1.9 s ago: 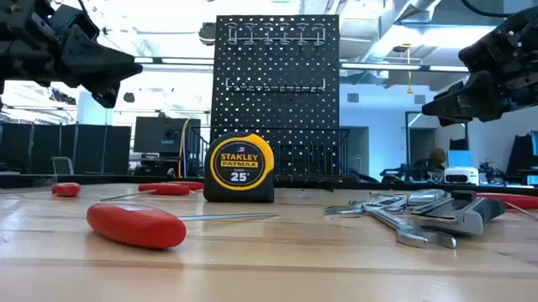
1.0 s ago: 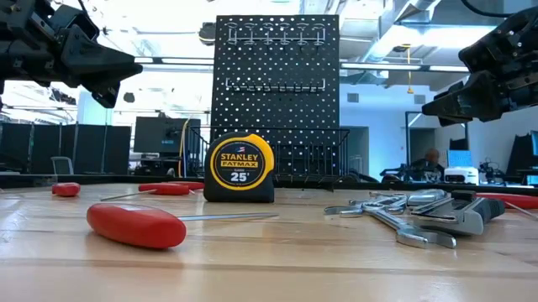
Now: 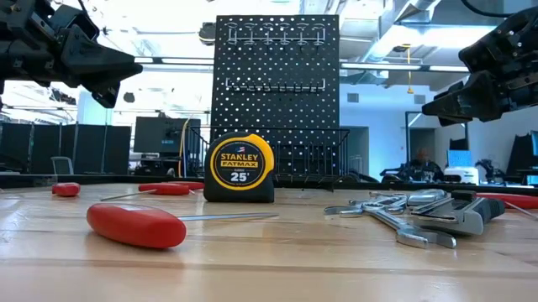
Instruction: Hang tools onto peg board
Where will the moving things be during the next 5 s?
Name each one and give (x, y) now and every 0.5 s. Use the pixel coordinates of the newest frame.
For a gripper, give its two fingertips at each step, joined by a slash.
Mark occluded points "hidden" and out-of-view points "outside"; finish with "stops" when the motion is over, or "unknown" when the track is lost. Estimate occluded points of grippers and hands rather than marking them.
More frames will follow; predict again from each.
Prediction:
yellow and black tape measure: (240, 168) (240, 167) (240, 167) (240, 167) (240, 167) (235, 152) (228, 128) (220, 104) (228, 101) (235, 102) (239, 113)
robot's right gripper: (427, 110)/(425, 111) outside (303, 45)/(297, 55) (238, 76)/(232, 97) (234, 133)/(232, 137) (238, 159)/(235, 159) (237, 158)/(235, 159) (216, 100)/(219, 98) (228, 92)/(234, 93) (227, 90)/(233, 94) (235, 105)/(240, 108)

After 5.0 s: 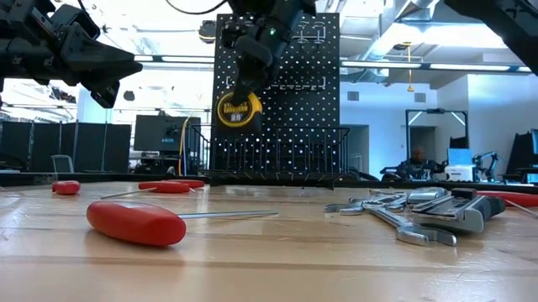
yellow and black tape measure: (239, 113) (237, 126) (234, 131) stops
silver utility knife: (427, 197) (427, 197) (427, 197) (427, 197) (427, 197) (427, 197) (427, 197) (427, 197) (427, 197) (429, 199) (388, 139)
medium silver wrench: (365, 206) (365, 206) (365, 206) (365, 206) (365, 206) (365, 206) (365, 206) (365, 206) (365, 206) (356, 205) (345, 203)
robot's right gripper: (235, 105)/(240, 108) (235, 113)/(240, 115) (230, 122)/(234, 123) (230, 121)/(234, 122) (227, 115)/(230, 120) (221, 72)/(224, 80) (308, 45)/(298, 58) (415, 120)/(400, 131) (457, 188)/(410, 182) (458, 214)/(432, 208) (398, 148)/(384, 148)

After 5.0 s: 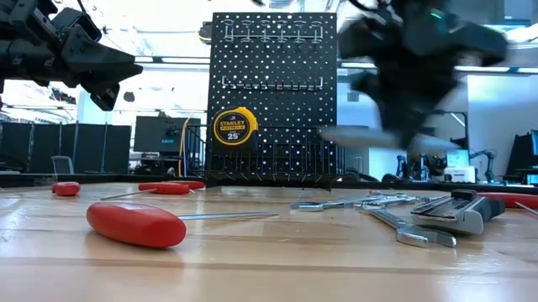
silver utility knife: (388, 139) (296, 65) (295, 104) (295, 120) (298, 120) (297, 112) (300, 110) (305, 121) (302, 138) (301, 156) (299, 174)
robot's right gripper: (398, 148)/(384, 148) (293, 71)/(294, 71) (293, 106)/(295, 106) (293, 124)/(295, 124) (299, 130)/(302, 131) (292, 116)/(295, 117) (297, 114)/(300, 115) (302, 119)/(304, 120) (301, 146)/(302, 146) (304, 150)/(306, 150) (300, 136)/(302, 136)

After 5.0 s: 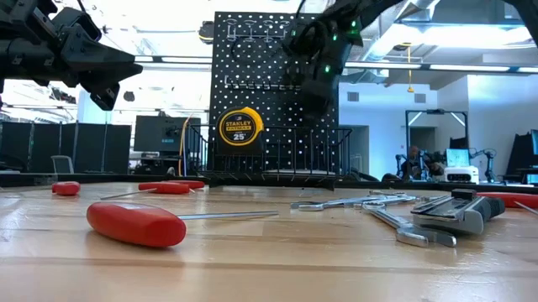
black and silver utility knife: (458, 213) (458, 213) (458, 213) (458, 213) (458, 213) (430, 190) (358, 133) (300, 93) (297, 110) (297, 125) (299, 127)
large silver wrench: (403, 225) (403, 225) (403, 225) (403, 225) (403, 225) (393, 224) (368, 221) (348, 219) stops
robot's right gripper: (300, 136)/(302, 136) (309, 71)/(307, 76) (388, 54)/(372, 66) (492, 116)/(429, 135) (527, 220)/(422, 207) (476, 246)/(439, 238) (390, 118)/(374, 120) (301, 103)/(302, 97) (297, 114)/(299, 110) (296, 133)/(298, 128) (301, 136)/(306, 132)

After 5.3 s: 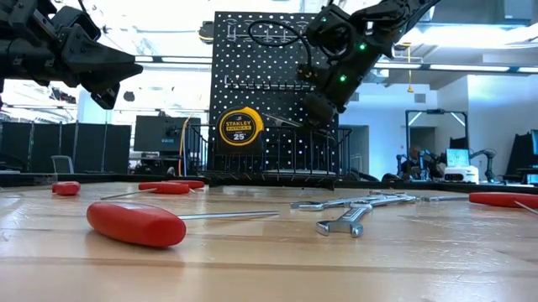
yellow and black tape measure: (240, 131) (239, 139) (242, 148) (252, 159) (252, 159) (252, 159) (252, 159) (252, 159) (252, 155) (251, 148) (257, 142)
black and silver utility knife: (300, 128) (300, 136) (299, 132) (296, 112) (297, 113) (298, 113) (298, 113) (298, 113) (298, 114) (298, 114) (299, 104)
black pegboard with wire basket: (275, 100) (275, 95) (270, 91) (256, 90) (256, 90) (256, 90) (256, 90) (256, 90) (255, 89) (254, 89) (264, 87)
robot's left gripper: (140, 80)/(135, 73) (140, 80)/(135, 73) (140, 80)/(135, 73) (140, 79)/(135, 72) (150, 61)/(148, 55) (152, 73)/(152, 70) (176, 81)/(181, 81) (196, 91)/(202, 96) (200, 91)/(201, 91) (197, 90)/(198, 89) (205, 94)/(205, 93)
robot's right gripper: (301, 137)/(306, 133) (300, 142)/(306, 139) (303, 143)/(307, 140) (295, 118)/(301, 116) (297, 119)/(303, 117) (298, 119)/(303, 117) (297, 119)/(303, 117) (297, 119)/(303, 117) (298, 120)/(303, 118) (298, 120)/(303, 118) (297, 106)/(302, 105)

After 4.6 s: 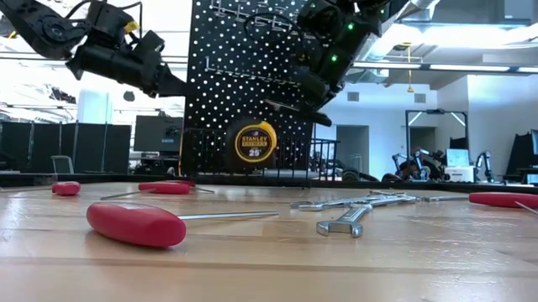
yellow and black tape measure: (251, 144) (259, 141) (264, 128) (256, 130) (242, 131) (232, 131) (234, 130) (234, 130) (234, 131) (225, 130) (216, 130)
silver utility knife: (291, 174) (299, 174) (307, 171) (306, 170) (300, 169) (296, 168) (298, 169) (300, 170) (302, 172) (297, 173) (292, 173)
black and silver utility knife: (299, 112) (299, 102) (302, 103) (299, 98) (297, 96) (295, 89) (292, 77) (290, 72) (287, 67) (284, 88) (283, 121)
black pegboard with wire basket: (253, 88) (266, 87) (270, 94) (268, 95) (264, 97) (261, 98) (263, 98) (268, 99) (272, 100) (269, 100) (265, 100)
robot's left gripper: (196, 91)/(196, 90) (209, 95)/(209, 94) (214, 101)/(213, 99) (214, 104)/(214, 102) (206, 102)/(206, 101) (206, 113)/(206, 111) (206, 102)/(205, 100) (210, 99)/(208, 96) (215, 114)/(213, 110) (209, 117)/(209, 112) (206, 107)/(206, 101)
robot's right gripper: (299, 118)/(304, 116) (300, 108)/(304, 106) (304, 110)/(307, 108) (298, 103)/(301, 102) (298, 102)/(300, 101) (299, 101)/(301, 100) (292, 75)/(294, 76) (293, 73)/(294, 74) (292, 73)/(293, 75) (287, 115)/(288, 114) (283, 120)/(285, 118)

